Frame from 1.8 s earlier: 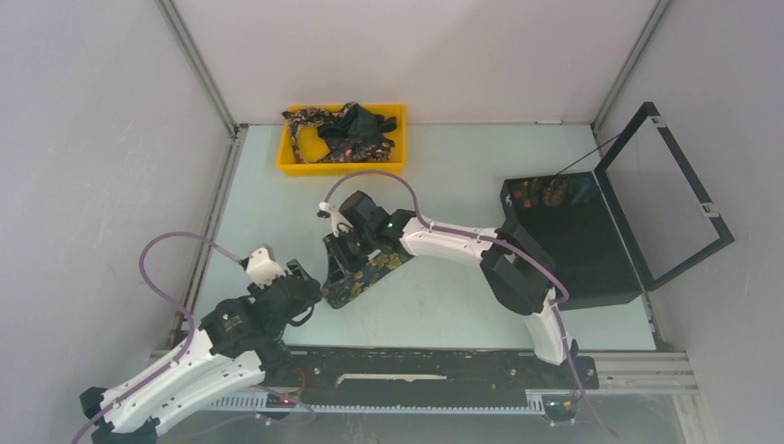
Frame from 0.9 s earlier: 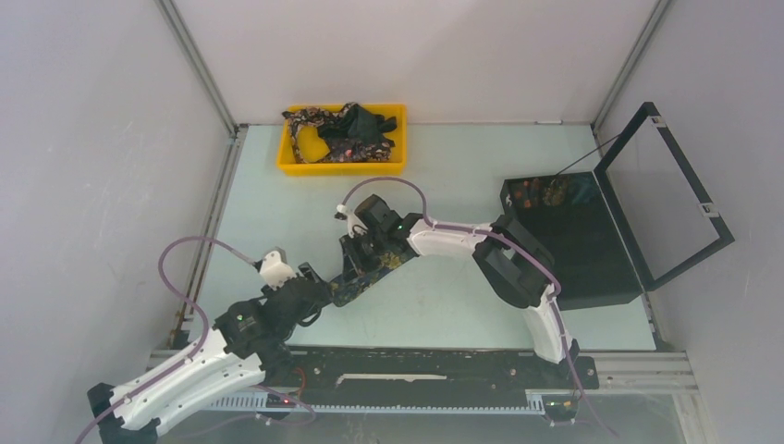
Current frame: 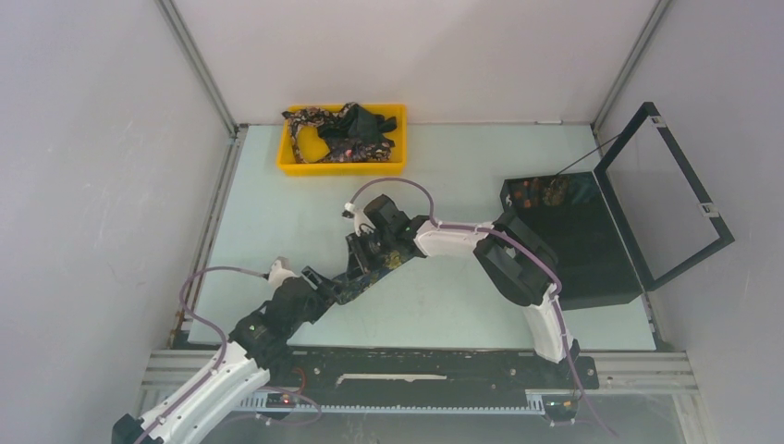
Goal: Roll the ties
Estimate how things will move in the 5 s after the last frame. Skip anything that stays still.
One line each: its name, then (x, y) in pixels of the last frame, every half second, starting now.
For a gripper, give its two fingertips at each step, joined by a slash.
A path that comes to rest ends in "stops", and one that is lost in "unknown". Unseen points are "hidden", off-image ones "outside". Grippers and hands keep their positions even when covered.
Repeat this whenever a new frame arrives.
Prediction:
dark tie with gold floral pattern: (372, 270) (373, 270) (374, 268) (376, 267) (371, 271) (369, 274) (369, 274) (368, 275) (367, 278) (363, 282) (361, 283)
robot's left gripper: (328, 300)/(342, 285) (335, 297)/(345, 284) (342, 291)/(347, 284) (338, 289)/(344, 283) (332, 287)/(340, 282) (328, 288)/(337, 285) (329, 289)/(338, 286) (330, 290)/(339, 288) (327, 291)/(336, 289) stops
robot's right gripper: (347, 281)/(349, 280) (347, 281)/(349, 280) (349, 279)/(351, 278) (355, 273)/(358, 272) (346, 278)/(349, 277) (345, 281)/(347, 280) (357, 281)/(359, 280) (359, 279)/(361, 278) (357, 276)/(359, 275) (352, 287)/(354, 286) (407, 236)/(410, 235)

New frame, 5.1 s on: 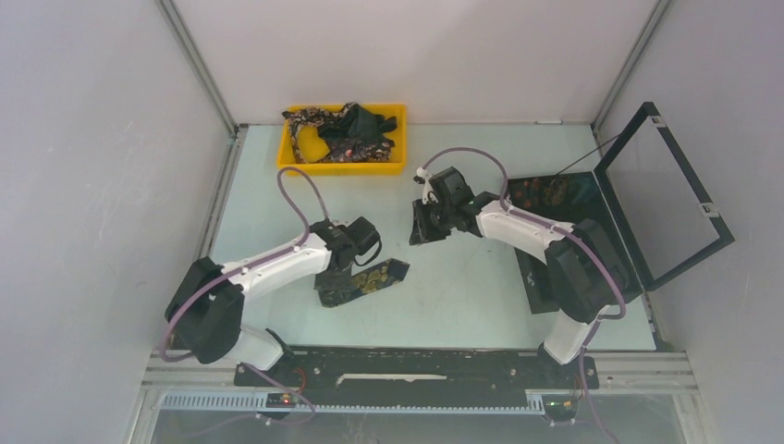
robot's left gripper: (325, 289)/(335, 289) (332, 287)/(341, 289) (337, 285)/(352, 288) (339, 278)/(368, 281) (321, 267)/(358, 265) (296, 281)/(331, 273) (294, 291)/(324, 277) (298, 293)/(327, 279) (304, 294)/(331, 281) (315, 294)/(339, 281) (323, 295)/(343, 281)
robot's right gripper: (411, 242)/(414, 241) (422, 244)/(425, 243) (424, 241)/(428, 241) (424, 241)/(427, 240) (408, 241)/(411, 240) (369, 250)/(372, 249) (337, 267)/(339, 266) (344, 277)/(346, 276) (350, 281)/(351, 280) stops

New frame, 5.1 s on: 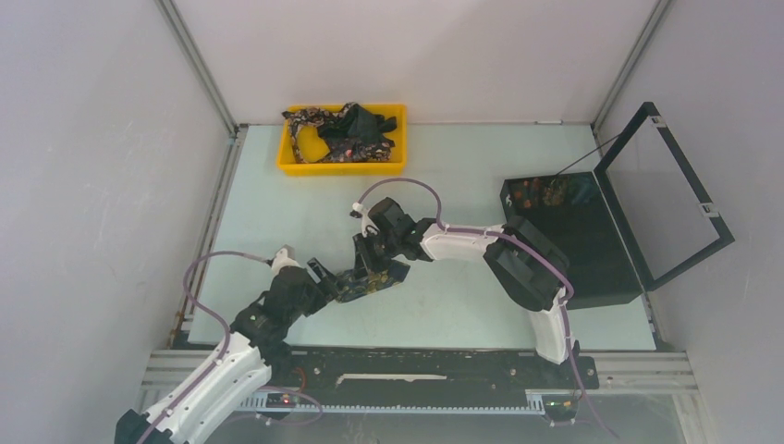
dark tie with gold floral pattern: (369, 280) (369, 280) (370, 279) (369, 279) (366, 280) (362, 281) (357, 284) stops
robot's left gripper: (325, 295)/(344, 281) (332, 294)/(348, 280) (344, 287)/(351, 280) (343, 285)/(350, 279) (338, 284)/(345, 279) (335, 283)/(344, 279) (330, 286)/(339, 283) (325, 287)/(336, 285) (330, 285)/(341, 286) (336, 285)/(346, 288) (345, 287)/(355, 292)
robot's right gripper: (354, 280)/(355, 279) (355, 279)/(356, 279) (357, 278)/(358, 277) (366, 277)/(369, 276) (377, 282)/(379, 281) (377, 279)/(380, 278) (382, 276)/(385, 275) (397, 258)/(400, 257) (410, 257)/(413, 257) (415, 254)/(418, 254) (420, 252)/(423, 252)

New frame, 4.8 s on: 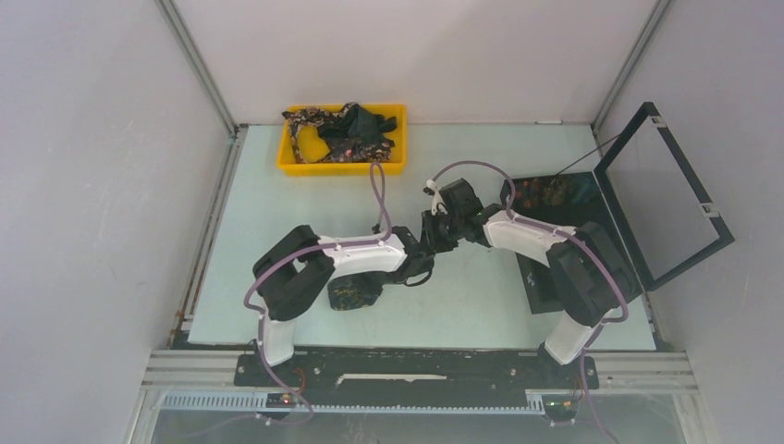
robot's left gripper: (341, 286)/(350, 290) (346, 287)/(363, 295) (352, 281)/(381, 290) (335, 275)/(370, 280) (307, 283)/(340, 277) (308, 288)/(338, 279) (314, 288)/(343, 280) (320, 289)/(350, 281) (327, 293)/(355, 285) (335, 291)/(360, 282) (337, 292)/(361, 282)
robot's right gripper: (418, 253)/(421, 252) (421, 252)/(424, 251) (422, 250)/(425, 250) (410, 248)/(413, 248) (370, 260)/(373, 259) (352, 276)/(355, 275) (358, 289)/(361, 288) (362, 285)/(369, 282) (369, 285)/(381, 281) (368, 288)/(377, 286) (365, 289)/(372, 288)

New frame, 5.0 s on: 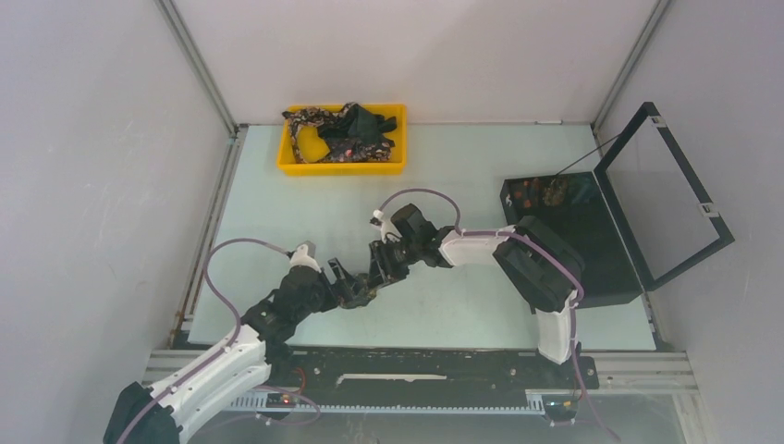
dark tie with gold floral pattern: (358, 291) (358, 291) (359, 289) (359, 266) (355, 241) (353, 228) (354, 230) (356, 232) (366, 225) (429, 200) (517, 193)
robot's left gripper: (337, 292)/(361, 283) (346, 290)/(361, 284) (351, 287)/(360, 283) (352, 263)/(361, 259) (347, 236)/(355, 233) (347, 225)/(354, 221) (348, 227)/(355, 224) (345, 230)/(358, 224) (334, 235)/(354, 225) (292, 245)/(321, 232) (258, 251)/(296, 241)
robot's right gripper: (365, 289)/(372, 288) (365, 290)/(373, 288) (376, 281)/(392, 280) (372, 266)/(383, 276) (369, 235)/(368, 253) (364, 221)/(358, 238) (360, 223)/(357, 231) (359, 226)/(358, 232) (367, 222)/(367, 228) (432, 194)/(436, 198) (518, 187)/(527, 190)

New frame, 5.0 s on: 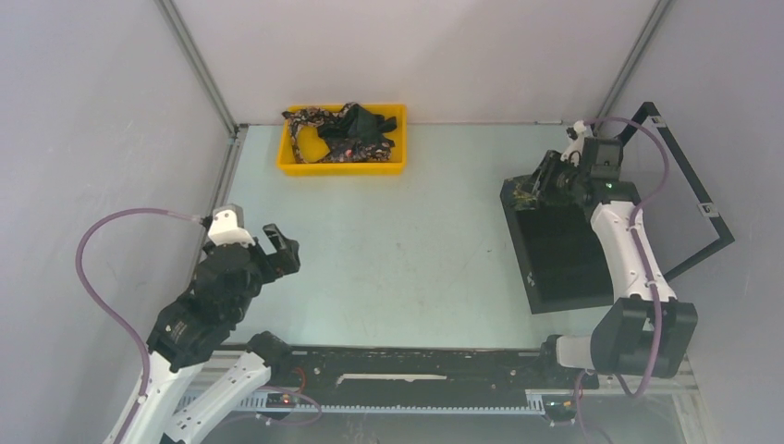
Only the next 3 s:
dark tie with gold floral pattern: (524, 193) (540, 214) (534, 222) stops
robot's right gripper: (521, 188)/(530, 192) (538, 209)/(548, 210) (527, 223)/(537, 223) (527, 222)/(537, 222) (530, 186)/(569, 190) (513, 227)/(548, 236) (506, 236)/(537, 247)

